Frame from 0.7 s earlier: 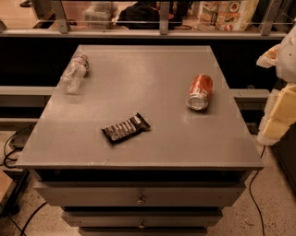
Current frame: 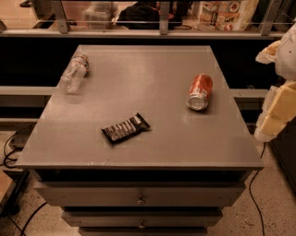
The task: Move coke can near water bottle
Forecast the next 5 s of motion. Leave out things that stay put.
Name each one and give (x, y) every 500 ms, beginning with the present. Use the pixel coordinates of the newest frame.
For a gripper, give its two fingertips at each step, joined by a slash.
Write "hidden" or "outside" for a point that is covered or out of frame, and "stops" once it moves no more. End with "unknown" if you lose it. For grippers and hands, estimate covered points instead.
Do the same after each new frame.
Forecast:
red coke can: (200, 92) (200, 92) (200, 92) (200, 92) (200, 92) (200, 92) (200, 92) (200, 91) (203, 89) (202, 86) (190, 81)
robot gripper: (261, 137)/(257, 59) (245, 129)/(246, 55) (230, 121)/(234, 52) (222, 116)/(226, 53) (214, 113)/(220, 55) (207, 110)/(215, 55) (199, 107)/(210, 56) (196, 107)/(209, 64) (195, 106)/(206, 69) (190, 97)/(202, 68) (177, 90)/(186, 66)

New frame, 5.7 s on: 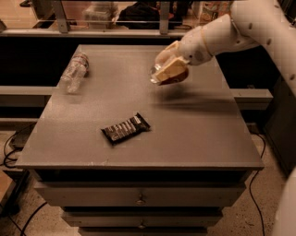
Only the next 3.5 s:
red coke can: (169, 74) (160, 74) (150, 74) (138, 73) (101, 72) (89, 84) (77, 89) (84, 90)
clear plastic water bottle: (75, 72) (75, 72) (75, 72) (75, 72) (75, 72) (73, 72) (67, 72) (69, 73)
robot gripper: (154, 80)/(156, 61) (144, 79)/(146, 60) (135, 78)/(136, 59) (123, 77)/(124, 58) (97, 59)/(97, 54) (79, 62)/(79, 57) (70, 69)/(70, 64) (72, 73)/(73, 67)

